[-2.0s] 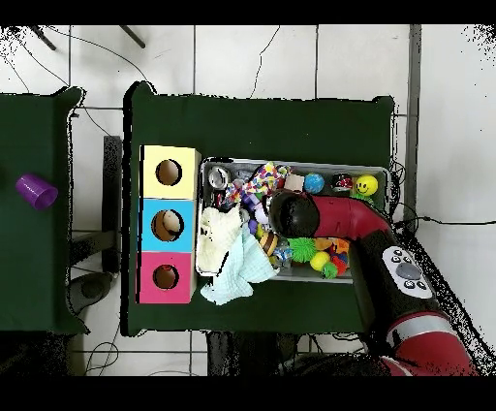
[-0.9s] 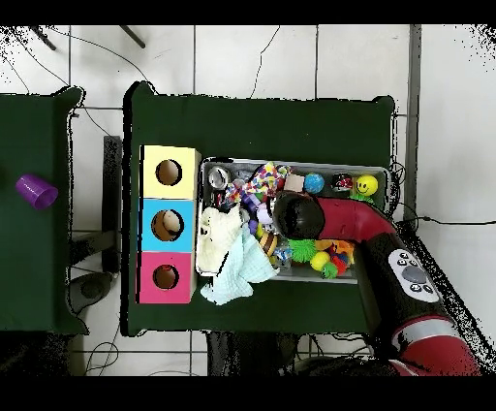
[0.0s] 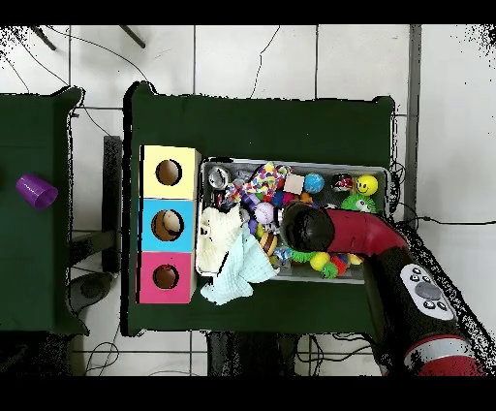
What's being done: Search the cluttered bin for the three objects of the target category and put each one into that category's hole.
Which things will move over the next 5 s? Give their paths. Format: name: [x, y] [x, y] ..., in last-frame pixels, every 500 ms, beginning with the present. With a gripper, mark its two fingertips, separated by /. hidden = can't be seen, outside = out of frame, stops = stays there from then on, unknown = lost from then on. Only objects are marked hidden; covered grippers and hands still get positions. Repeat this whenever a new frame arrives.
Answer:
gripper: [284, 210]/[298, 208] [284, 215]/[298, 213] [281, 219]/[295, 217] [281, 218]/[295, 216] [281, 217]/[295, 215] [281, 214]/[295, 212] [281, 212]/[295, 210] [289, 210]/[289, 210] [287, 215]/[287, 215] [289, 220]/[289, 220] [294, 220]/[294, 220]

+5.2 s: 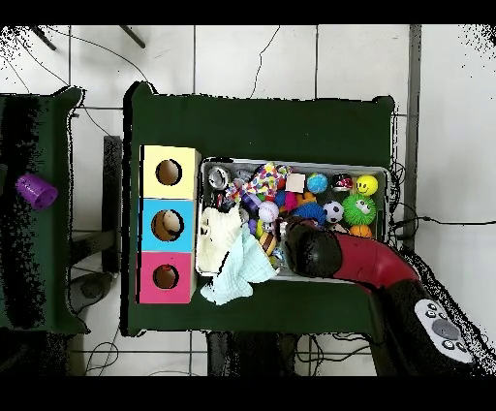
gripper: [289, 221]/[295, 220] [281, 224]/[295, 223] [280, 225]/[294, 224] [282, 218]/[297, 218] [287, 210]/[301, 209] [288, 207]/[302, 206] [288, 208]/[302, 207] [289, 207]/[303, 206] [291, 201]/[304, 200] [288, 199]/[302, 198] [289, 199]/[296, 198]

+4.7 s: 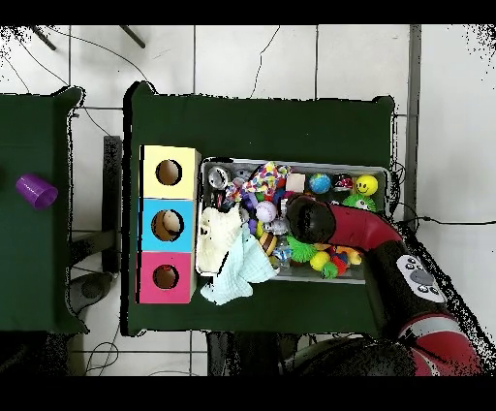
multicolored fuzzy caterpillar toy: [280, 196] [278, 196] [279, 196] [281, 197] [274, 198] [266, 203] [256, 209] [256, 210] [264, 207] [277, 206] [278, 206]
gripper: [286, 199]/[300, 198] [294, 198]/[294, 198] [293, 201]/[293, 201] [292, 208]/[292, 208] [288, 208]/[288, 208] [279, 212]/[279, 212] [269, 219]/[269, 219] [269, 220]/[269, 220] [276, 219]/[276, 219] [288, 218]/[288, 218] [289, 219]/[289, 219]

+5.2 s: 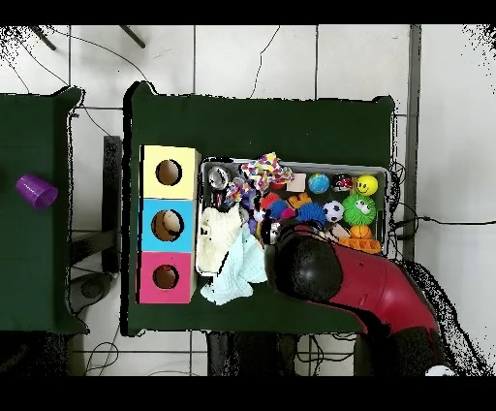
multicolored fuzzy caterpillar toy: [278, 206] [275, 203] [275, 215] [271, 223] [266, 223] [271, 224] [292, 225] [300, 227] [298, 228] stops
gripper: [288, 219]/[288, 219] [287, 215]/[287, 215] [287, 227]/[287, 227] [282, 235]/[282, 235] [276, 236]/[276, 236] [281, 236]/[281, 236] [302, 239]/[302, 239] [311, 240]/[311, 240] stops

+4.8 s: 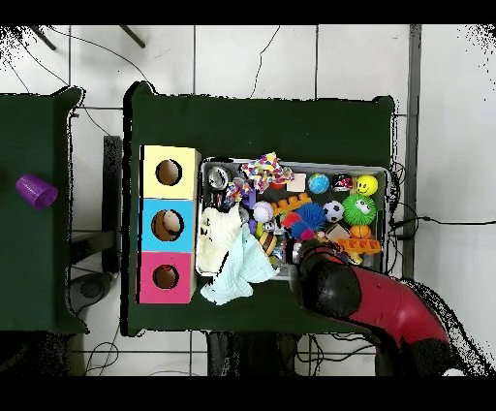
multicolored fuzzy caterpillar toy: [297, 226] [295, 225] [295, 224] [297, 226] [288, 233] [284, 245] [292, 245] stops
gripper: [307, 239]/[307, 239] [307, 238]/[307, 238] [306, 237]/[306, 237] [308, 239]/[308, 239] [299, 243]/[299, 243] [295, 255]/[295, 255] [290, 254]/[305, 253] [296, 251]/[311, 251] [309, 257]/[324, 258] [307, 258]/[321, 259] [298, 258]/[313, 258]

